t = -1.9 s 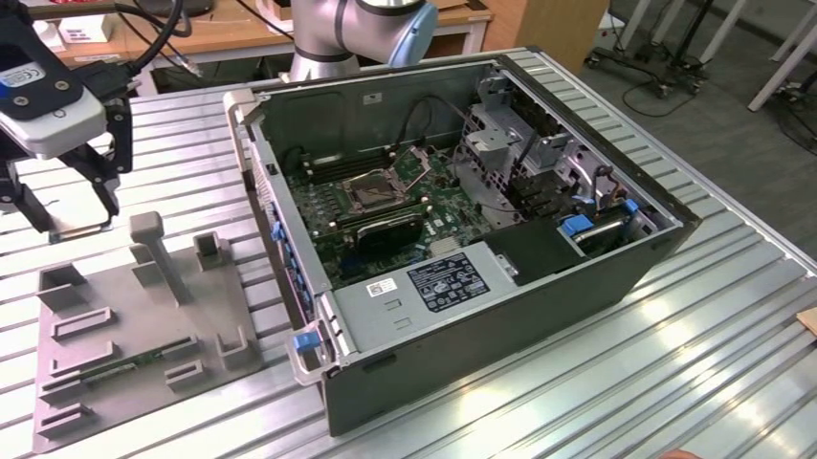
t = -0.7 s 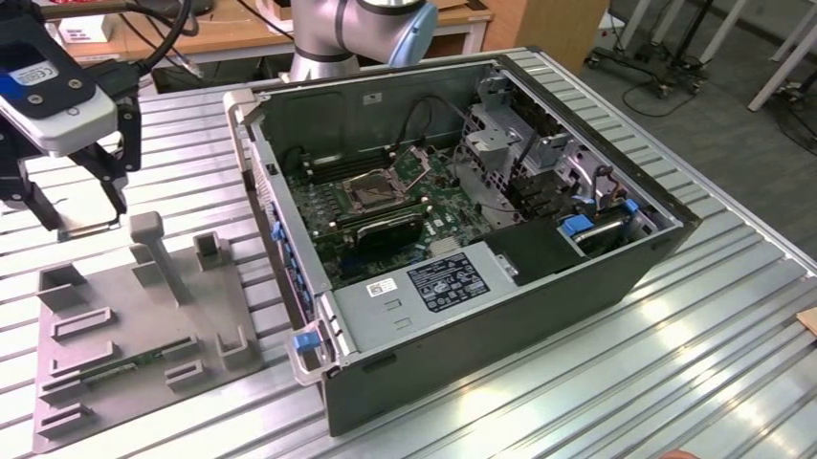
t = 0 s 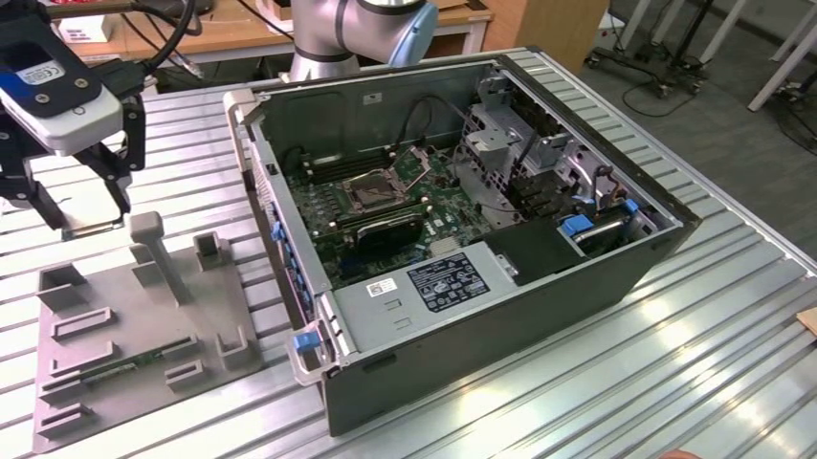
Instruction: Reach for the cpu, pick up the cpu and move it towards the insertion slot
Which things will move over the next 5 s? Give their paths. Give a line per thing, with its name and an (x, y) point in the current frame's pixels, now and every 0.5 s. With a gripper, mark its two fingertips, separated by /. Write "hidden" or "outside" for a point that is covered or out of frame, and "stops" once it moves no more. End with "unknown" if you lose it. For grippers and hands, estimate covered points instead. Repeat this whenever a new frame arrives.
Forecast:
square silver CPU chip: (89, 215) (89, 215) (90, 215) (93, 215) (95, 214) (98, 213) (100, 213) (102, 212) (104, 212) stops
black two-finger gripper: (60, 226)/(126, 209) (60, 226)/(126, 209) (61, 225)/(127, 209) (63, 225)/(129, 208) (65, 224)/(131, 208) (67, 224)/(134, 207) (69, 223)/(136, 206) (72, 223)/(138, 206) (74, 222)/(139, 206) stops

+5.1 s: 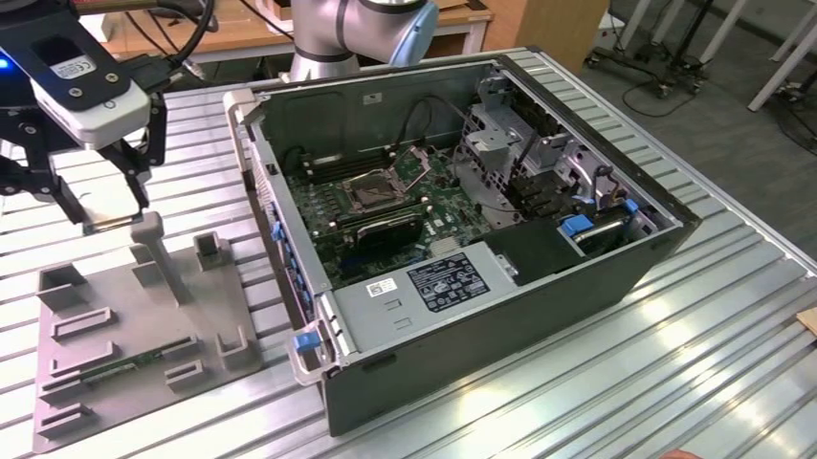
square silver CPU chip: (110, 210) (114, 209) (119, 208) (123, 207) (125, 206) (128, 205) (130, 204) (134, 203) (141, 202) (148, 201) (154, 199)
black two-finger gripper: (80, 221)/(146, 204) (85, 220)/(149, 203) (90, 218)/(154, 202) (94, 217)/(158, 201) (97, 216)/(160, 201) (99, 215)/(163, 200) (102, 215)/(165, 199) (106, 214)/(168, 198) (113, 212)/(174, 197) (119, 211)/(181, 196) (126, 209)/(187, 195)

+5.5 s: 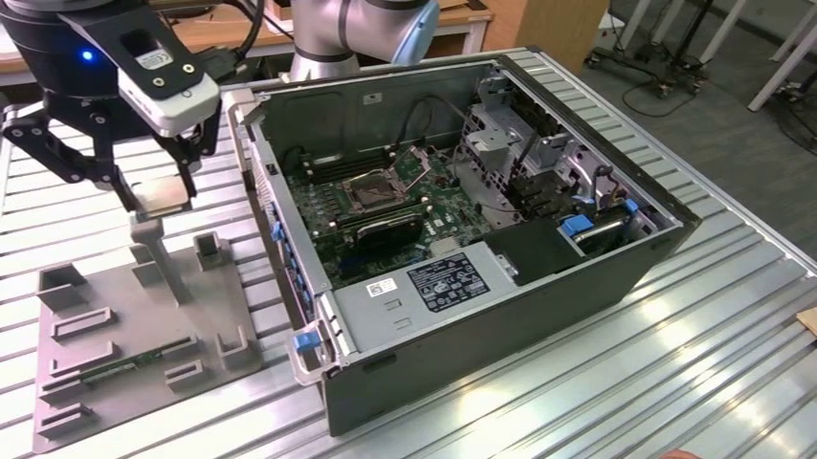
square silver CPU chip: (161, 198) (165, 196) (168, 195) (171, 195) (172, 195) (174, 193) (178, 193) (182, 192) (186, 191) stops
black two-finger gripper: (133, 208)/(193, 194) (137, 207)/(196, 193) (140, 207)/(199, 193) (143, 207)/(201, 193) (143, 206)/(203, 192) (146, 205)/(206, 191) (150, 204)/(209, 190) (154, 203)/(213, 189) (158, 203)/(216, 189) (162, 202)/(220, 188) (165, 201)/(223, 187)

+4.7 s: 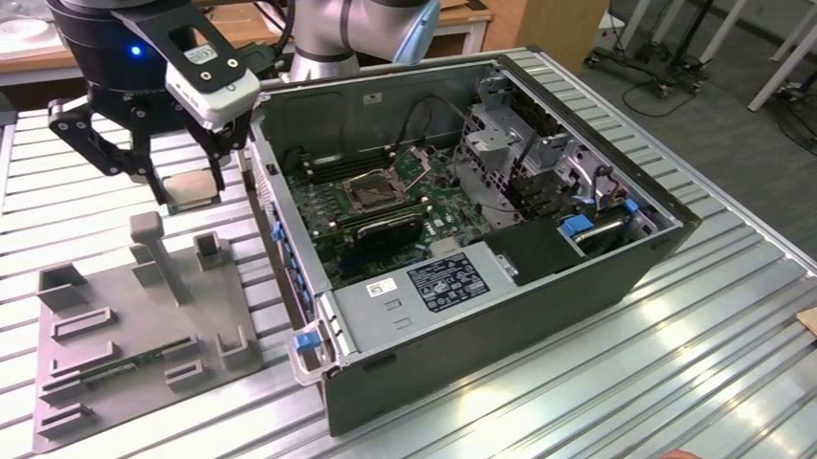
square silver CPU chip: (190, 190) (193, 189) (197, 188) (204, 187) (211, 185) (218, 183) (225, 182) (231, 180) (239, 178) (248, 176) (256, 174)
black two-finger gripper: (163, 201)/(221, 187) (166, 201)/(224, 187) (170, 200)/(227, 186) (177, 198)/(234, 185) (184, 197)/(240, 184) (191, 196)/(247, 182) (198, 194)/(254, 180) (205, 193)/(260, 179) (214, 191)/(268, 177) (223, 189)/(276, 176) (232, 187)/(284, 174)

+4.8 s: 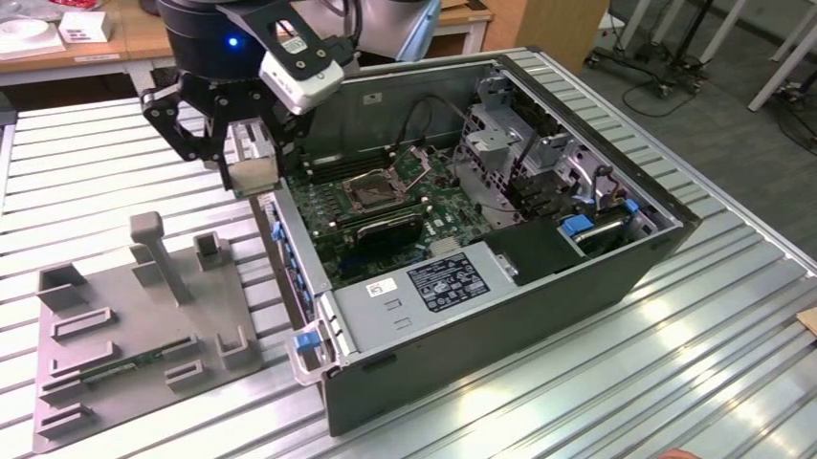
square silver CPU chip: (253, 175) (261, 174) (268, 171) (274, 170) (278, 170) (283, 169) (288, 168) (292, 167) (296, 166) (301, 165) (305, 164)
black two-finger gripper: (229, 187)/(281, 175) (237, 185)/(288, 173) (244, 184)/(296, 171) (250, 183)/(302, 170) (255, 181)/(306, 170) (260, 180)/(310, 168) (265, 179)/(314, 167) (269, 179)/(319, 166) (274, 178)/(323, 165) (279, 177)/(328, 164) (283, 176)/(332, 163)

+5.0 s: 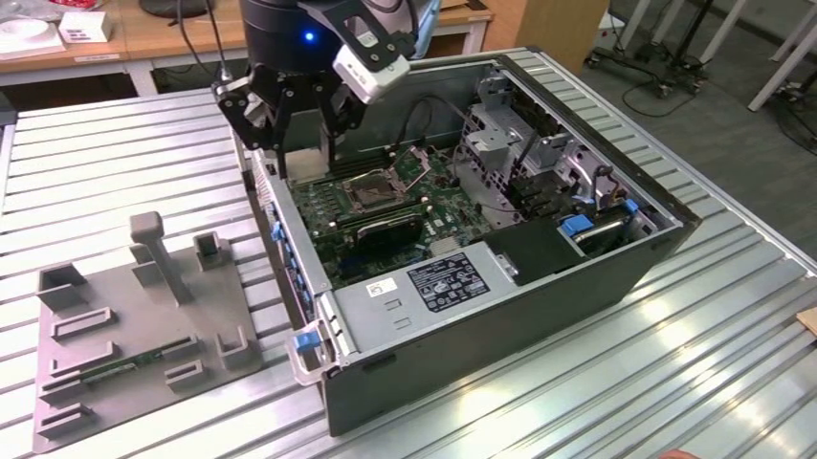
square silver CPU chip: (305, 164) (311, 163) (318, 162) (323, 160) (329, 159) (335, 159) (341, 158) (346, 156) (349, 156) (356, 155) (363, 154)
black two-finger gripper: (283, 176)/(332, 163) (290, 175)/(338, 163) (296, 173)/(343, 162) (303, 172)/(349, 160) (309, 171)/(354, 159) (315, 170)/(360, 158) (320, 170)/(365, 157) (325, 168)/(370, 156) (328, 167)/(373, 156) (334, 166)/(379, 155) (342, 165)/(386, 154)

